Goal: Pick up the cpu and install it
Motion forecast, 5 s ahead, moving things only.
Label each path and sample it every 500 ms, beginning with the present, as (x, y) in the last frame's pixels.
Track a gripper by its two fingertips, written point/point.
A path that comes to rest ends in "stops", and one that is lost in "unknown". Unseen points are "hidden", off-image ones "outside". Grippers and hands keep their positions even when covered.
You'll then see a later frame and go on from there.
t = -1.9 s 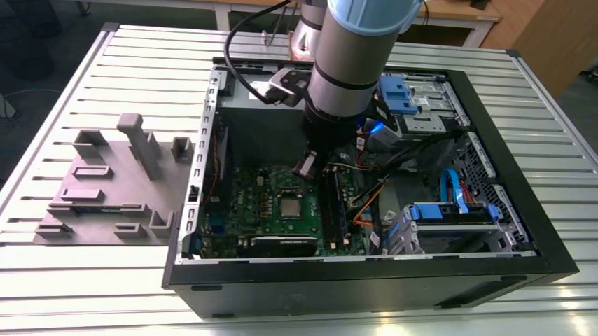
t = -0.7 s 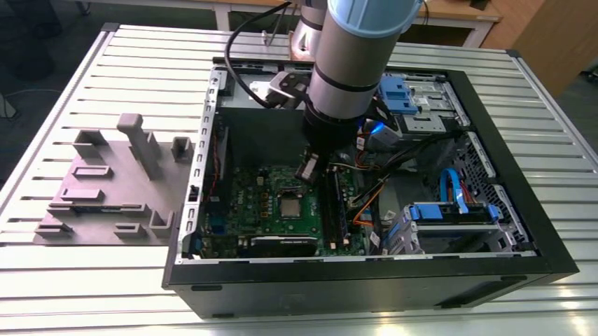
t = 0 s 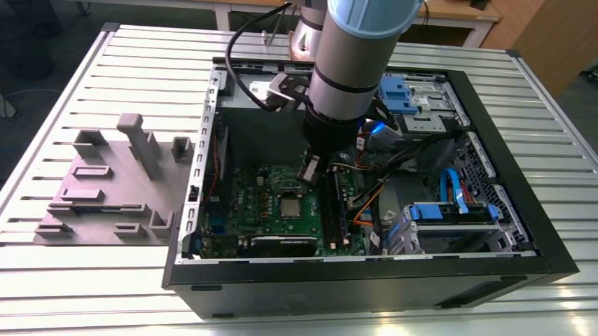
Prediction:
metal CPU socket retention plate: (291, 191) (290, 194) (290, 196) (290, 200) (290, 203) (290, 206) stops
gripper: (314, 189)/(314, 189) (315, 190)/(314, 190) (315, 191)/(315, 191) (315, 191)/(315, 191) (315, 191)/(315, 191) (315, 191)/(314, 191) (313, 193)/(313, 193) (311, 194)/(311, 194) (308, 196)/(308, 196) (304, 198)/(304, 198) (302, 202)/(302, 202)

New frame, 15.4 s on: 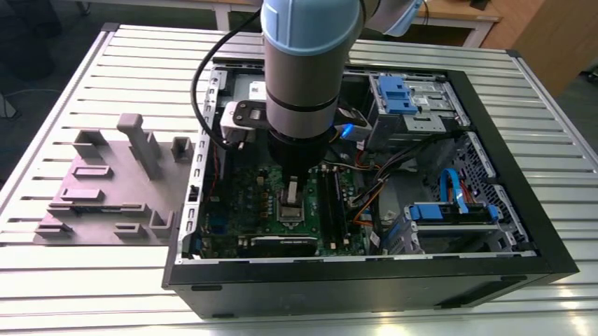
gripper: (297, 203)/(297, 203) (297, 203)/(297, 203) (297, 203)/(297, 203) (297, 203)/(297, 203) (297, 203)/(297, 203) (297, 200)/(297, 200) (297, 196)/(297, 197) (298, 193)/(298, 193) (298, 190)/(298, 190) (298, 186)/(298, 186) (298, 183)/(298, 183)

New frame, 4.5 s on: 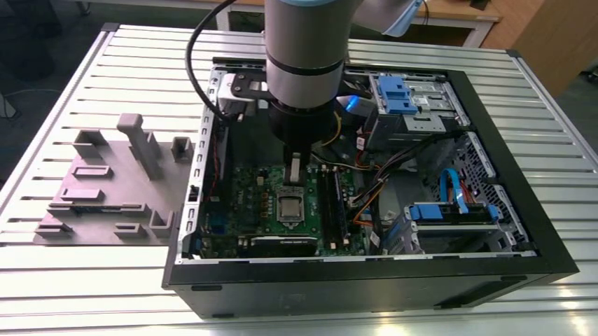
gripper: (298, 186)/(298, 186) (298, 183)/(298, 183) (298, 182)/(298, 182) (297, 180)/(297, 181) (297, 180)/(297, 180) (298, 179)/(298, 179) (298, 179)/(298, 179) (298, 179)/(298, 179) (298, 178)/(298, 178) (300, 174)/(300, 174) (300, 172)/(300, 172)

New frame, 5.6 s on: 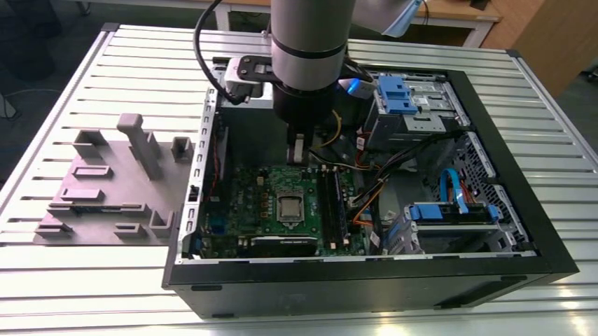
gripper: (300, 166)/(300, 166) (300, 164)/(300, 164) (299, 160)/(299, 160) (299, 156)/(299, 156) (299, 155)/(299, 155) (300, 156)/(299, 156) (301, 154)/(301, 155) (305, 155)/(305, 155) (308, 155)/(308, 155) stops

